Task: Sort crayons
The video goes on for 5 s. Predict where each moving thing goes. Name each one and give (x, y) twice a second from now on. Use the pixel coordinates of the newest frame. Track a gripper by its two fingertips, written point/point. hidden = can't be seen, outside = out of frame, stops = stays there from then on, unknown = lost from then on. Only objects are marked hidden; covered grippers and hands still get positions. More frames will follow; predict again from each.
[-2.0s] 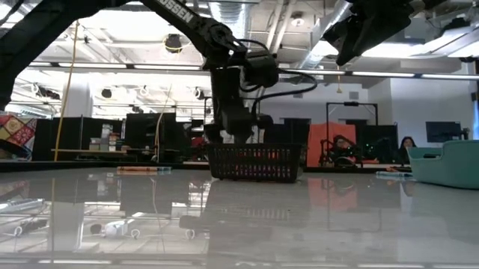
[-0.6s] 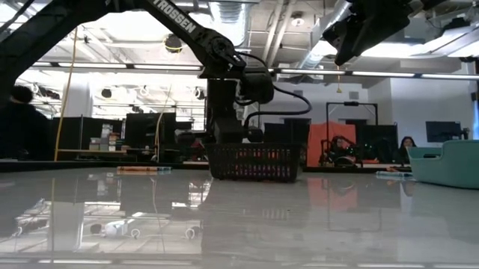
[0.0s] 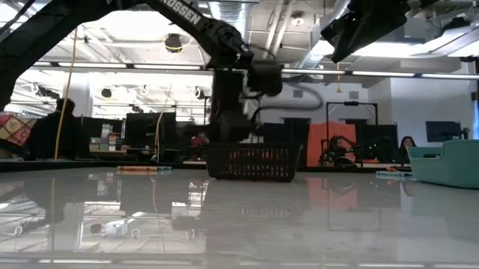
robot's left gripper: (218, 166)/(218, 166) (240, 137)/(240, 137) (264, 118)/(264, 118) (279, 117)/(279, 117) (266, 136)/(265, 137) (269, 128)/(266, 130) (236, 104)/(234, 105) (194, 79)/(192, 79) (148, 116)/(148, 118) (158, 123)/(158, 123) (197, 86)/(194, 82)
robot's right gripper: (348, 51)/(333, 59) (350, 51)/(334, 60) (361, 58)/(344, 66) (365, 60)/(349, 68) (374, 59)/(356, 68) (371, 58)/(353, 67) (372, 63)/(354, 71) (357, 68)/(342, 75) (300, 30)/(291, 37) (318, 91)/(315, 91) (373, 134)/(368, 132)

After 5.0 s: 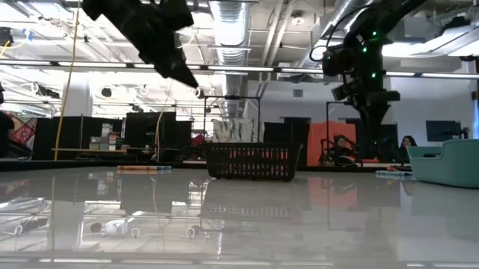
orange crayon: (397, 170) (397, 170) (397, 170) (397, 170) (399, 170) (398, 167) (390, 158) (375, 142) (317, 123) (260, 103) (247, 118)
robot's left gripper: (197, 86)/(194, 82) (201, 62)/(197, 58) (199, 70)/(195, 66) (200, 70)/(196, 66) (200, 69)/(195, 65) (200, 69)/(196, 64) (200, 69)/(195, 65) (196, 76)/(192, 73) (184, 93)/(179, 92) stops
robot's right gripper: (373, 134)/(368, 132) (391, 149)/(388, 148) (404, 162)/(400, 161) (397, 167)/(393, 165) (395, 170)/(393, 168) (394, 166)/(393, 165) (380, 152)/(380, 152) (362, 132)/(362, 132) (306, 99)/(306, 99) (250, 83)/(250, 83) (247, 102)/(247, 102)

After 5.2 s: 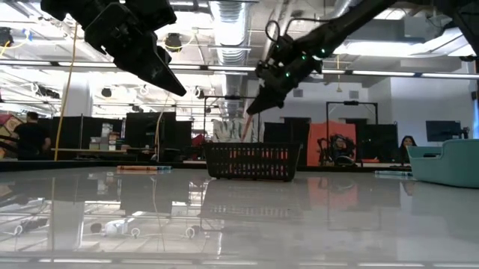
robot's right gripper: (248, 111)/(248, 111) (262, 130)/(265, 134) (276, 111)/(280, 114) (305, 108)/(306, 109) (279, 120)/(277, 118) (278, 141)/(273, 140) (283, 159)/(278, 158) (283, 158)/(282, 158) (267, 145)/(267, 145) (270, 145)/(266, 144) (302, 102)/(301, 105)

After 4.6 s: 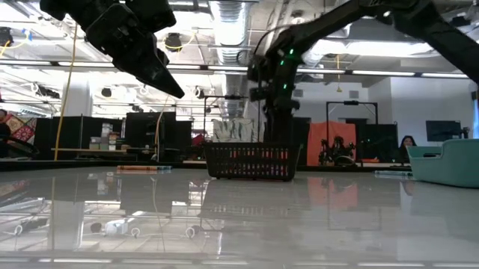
robot's left gripper: (183, 95)/(179, 92) (183, 91)/(179, 88) (183, 87)/(178, 85) (185, 87)/(182, 85) (188, 86)/(186, 85) (193, 80)/(191, 78) (194, 76)/(189, 73) stops
robot's right gripper: (274, 138)/(270, 138) (313, 97)/(314, 100) (355, 124)/(360, 126) (371, 149)/(376, 149) (372, 153)/(377, 154) (369, 160)/(374, 160) (366, 160)/(373, 161) (360, 154)/(367, 157) (360, 153)/(365, 157) (363, 156)/(370, 158) (370, 158)/(376, 158)

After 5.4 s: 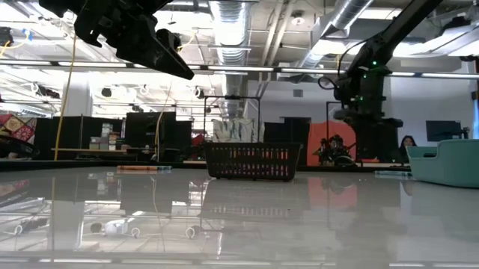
blue crayon: (387, 173) (387, 173) (387, 173) (387, 173) (387, 173) (387, 173) (387, 173) (387, 173) (387, 173) (374, 173) (361, 173)
robot's left gripper: (192, 76)/(185, 74) (190, 74)/(182, 71) (194, 68)/(186, 65) (197, 63)/(189, 60) (196, 63)/(188, 61) (199, 59)/(191, 56) (202, 55)/(194, 52) (199, 51)/(189, 48) (198, 49)/(187, 46) stops
robot's right gripper: (365, 151)/(371, 152) (383, 152)/(390, 151) (382, 147)/(390, 147) (386, 163)/(394, 162) (396, 165)/(406, 165) (387, 168)/(395, 169) (394, 169)/(404, 170) (393, 165)/(403, 167) (404, 168)/(415, 169) (392, 176)/(403, 177) (396, 177)/(403, 178)

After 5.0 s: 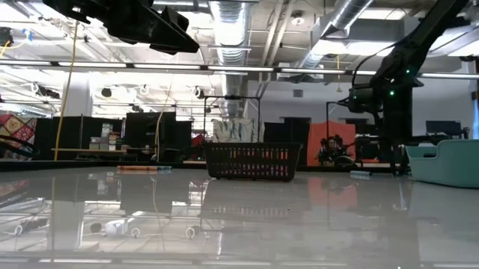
light blue crayon: (400, 174) (391, 173) (350, 146) (364, 127) (425, 131) (454, 139) hidden hidden hidden hidden hidden
robot's left gripper: (196, 48)/(185, 43) (193, 50)/(181, 45) (194, 59)/(184, 56) (194, 59)/(184, 55) (187, 57)/(174, 52) (185, 59)/(172, 53) (182, 63)/(169, 57) (181, 65)/(168, 59) (181, 65)/(169, 58) (180, 67)/(167, 61) (172, 78)/(159, 72)
robot's right gripper: (396, 177)/(403, 178) (391, 173)/(392, 173) (351, 142)/(351, 142) (369, 128)/(369, 128) (440, 129)/(440, 129) (478, 136)/(478, 136) (474, 139)/outside (467, 138)/outside (384, 98)/(392, 102) (343, 149)/(350, 150) (345, 157)/(359, 157)

